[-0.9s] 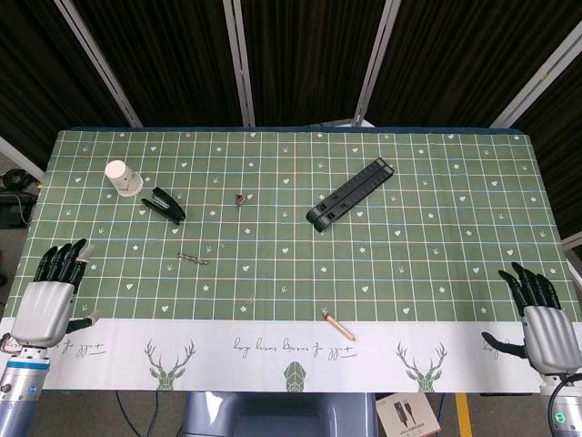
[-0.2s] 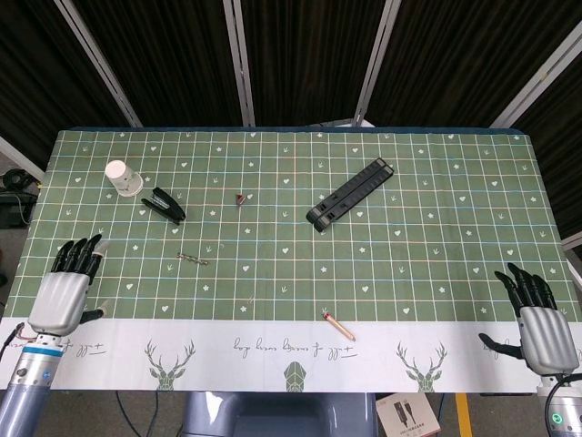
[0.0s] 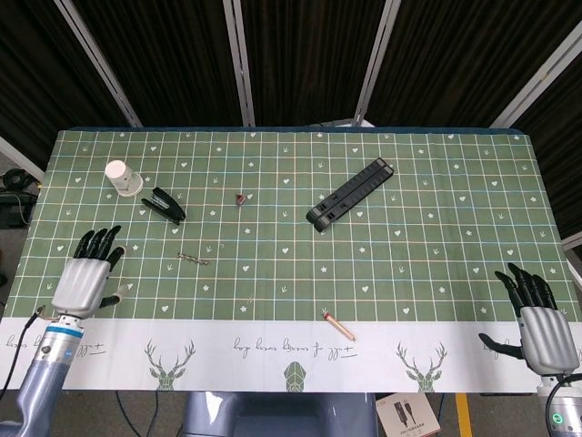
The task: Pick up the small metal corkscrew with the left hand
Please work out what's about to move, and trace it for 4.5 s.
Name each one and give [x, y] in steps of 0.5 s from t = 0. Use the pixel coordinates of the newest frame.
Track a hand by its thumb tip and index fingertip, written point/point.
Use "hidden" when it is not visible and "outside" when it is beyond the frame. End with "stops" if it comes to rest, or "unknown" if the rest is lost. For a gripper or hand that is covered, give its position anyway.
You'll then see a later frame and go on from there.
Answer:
small metal corkscrew: [192, 259] [192, 259] [192, 259] [192, 259] hidden [197, 259] [204, 254] [236, 262] [246, 276] [253, 284]
left robot hand: [130, 286]/[125, 249] [179, 263]/[181, 245] [199, 267]/[204, 247] [204, 271]/[210, 251] [205, 270]/[212, 253] [210, 266]/[216, 250] [216, 260]/[217, 249] [242, 266]/[242, 256] [252, 278]/[252, 269] [258, 286]/[258, 278]

